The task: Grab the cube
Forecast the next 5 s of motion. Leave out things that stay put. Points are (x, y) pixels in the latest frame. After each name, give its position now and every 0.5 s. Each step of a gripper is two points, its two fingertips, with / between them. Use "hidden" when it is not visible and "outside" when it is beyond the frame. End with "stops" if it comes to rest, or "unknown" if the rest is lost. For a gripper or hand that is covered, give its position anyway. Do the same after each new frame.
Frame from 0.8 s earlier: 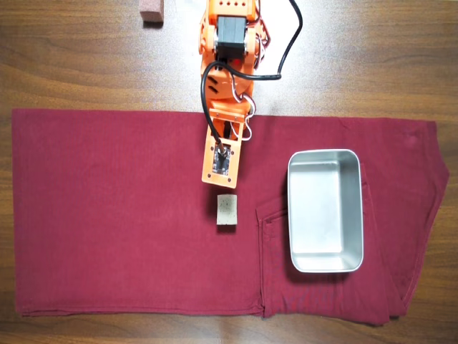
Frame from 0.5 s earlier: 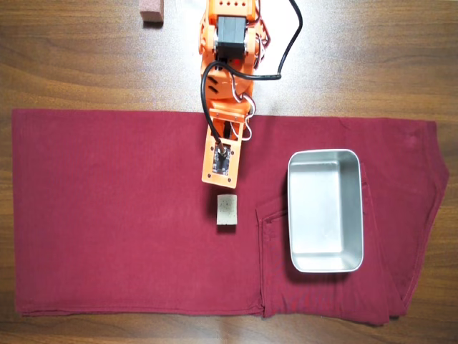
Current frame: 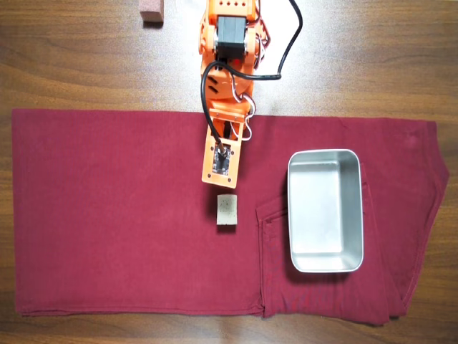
gray sponge cube: (227, 209) (227, 209) hidden hidden hidden hidden hidden hidden (306, 196) stops
orange robot gripper: (220, 171)/(225, 171) (223, 171)/(228, 171) (209, 200)/(260, 212) (206, 210)/(254, 224) (213, 207)/(239, 214) (265, 201)/(285, 202) (312, 198)/(335, 196) (283, 210)/(309, 207) (229, 193)/(235, 193) (228, 173)/(234, 173) (227, 171)/(233, 172)

